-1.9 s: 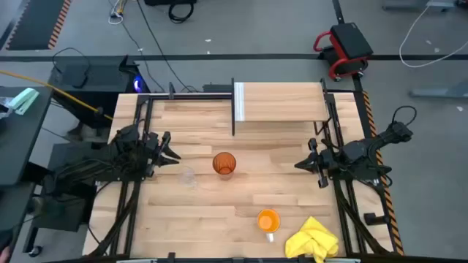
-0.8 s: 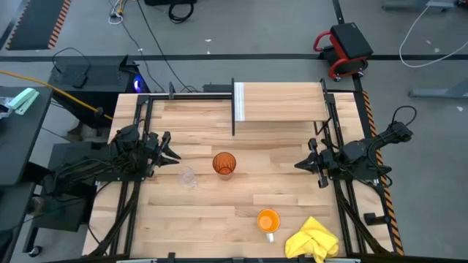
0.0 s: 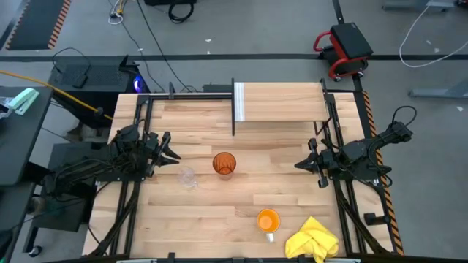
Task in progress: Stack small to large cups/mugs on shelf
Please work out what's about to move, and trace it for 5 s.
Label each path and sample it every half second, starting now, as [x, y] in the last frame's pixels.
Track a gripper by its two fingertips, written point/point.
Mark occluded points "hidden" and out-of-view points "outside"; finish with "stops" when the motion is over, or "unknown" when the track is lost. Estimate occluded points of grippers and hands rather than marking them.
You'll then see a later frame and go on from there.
robot's left gripper: [181, 158]/[179, 161] [181, 158]/[179, 161] [181, 158]/[179, 162] [181, 157]/[179, 161] [176, 151]/[174, 155] [172, 150]/[170, 153] [169, 149]/[167, 152] [163, 155]/[161, 158] [177, 153]/[175, 156] [181, 154]/[180, 156] [181, 152]/[181, 154]
robot's right gripper: [294, 166]/[294, 165] [294, 166]/[294, 165] [294, 166]/[294, 165] [294, 166]/[294, 165] [296, 164]/[295, 164] [310, 150]/[309, 150] [320, 144]/[319, 143] [300, 156]/[300, 155] [272, 162]/[271, 161] [247, 143]/[248, 138] [235, 145]/[238, 139]

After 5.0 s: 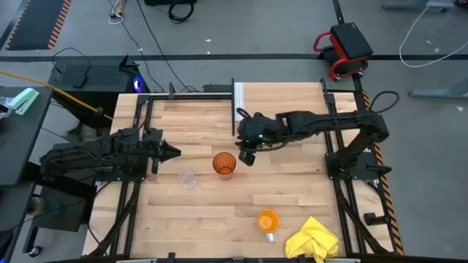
translucent orange tumbler: [224, 166] [224, 166] [224, 166] [224, 166] [225, 165] [225, 165] [225, 165] [231, 167] [236, 166] [243, 153] [250, 127]
robot's right gripper: [235, 145]/[238, 139] [232, 157]/[233, 152] [230, 159]/[232, 153] [231, 159]/[233, 153] [232, 159]/[234, 154] [232, 159]/[234, 154] [232, 159]/[234, 154] [235, 158]/[236, 156] [236, 157]/[236, 157] [248, 142]/[248, 142] [259, 112]/[259, 112]

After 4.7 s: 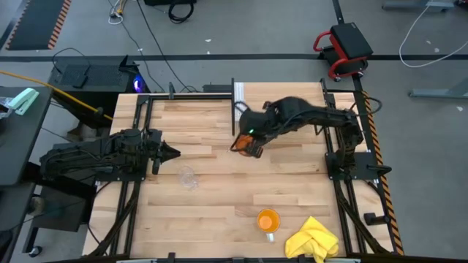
translucent orange tumbler: [246, 145] [252, 115] [256, 96] [255, 95] [255, 94] [255, 95] [255, 96] [254, 98] [252, 97] [251, 95] [250, 93]
robot's right gripper: [252, 132]/[252, 132] [266, 98]/[266, 98] [268, 87]/[268, 87] [264, 88]/[264, 88] [264, 87]/[264, 87] [264, 89]/[265, 88] [264, 89]/[265, 88] [262, 89]/[265, 87] stops

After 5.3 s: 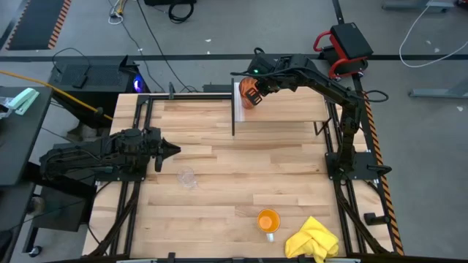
white mug with orange interior: [268, 222] [268, 222] [268, 222] [268, 222] [268, 222] [268, 222] [268, 222] [268, 221] [260, 208] [253, 195] [251, 190]
robot's right gripper: [259, 87]/[263, 85] [258, 85]/[263, 82] [260, 93]/[264, 89] [265, 143]/[267, 138] [280, 195]/[282, 191] [284, 232]/[284, 228] [274, 236]/[275, 233] [274, 236]/[275, 232] [266, 221]/[268, 217] [258, 205]/[260, 202] [256, 203]/[258, 200]

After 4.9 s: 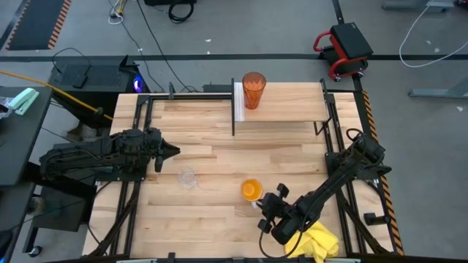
robot's right gripper: [257, 204]/[258, 200] [256, 201]/[257, 198] [258, 177]/[259, 174] [251, 174]/[253, 171] [233, 182]/[233, 178] [228, 163]/[228, 158] [244, 166]/[247, 162] [252, 176]/[254, 172] stops

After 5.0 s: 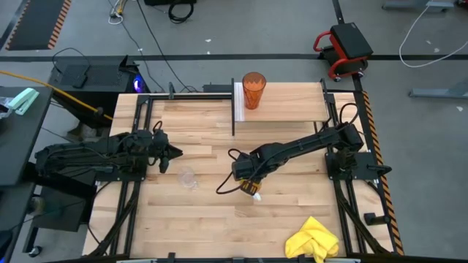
white mug with orange interior: [251, 184] [251, 184] [252, 184] [253, 179] [252, 165] [256, 133] [270, 123] [284, 111] [287, 103] [286, 96] [284, 96]
robot's right gripper: [252, 176]/[254, 173] [255, 177]/[257, 174] [256, 176]/[256, 175] [259, 175]/[259, 175] [259, 154]/[259, 153] [268, 123]/[269, 123] [277, 117]/[278, 117] [297, 108]/[298, 108] [298, 93]/[299, 93] [295, 90]/[295, 90] [293, 91]/[293, 91]

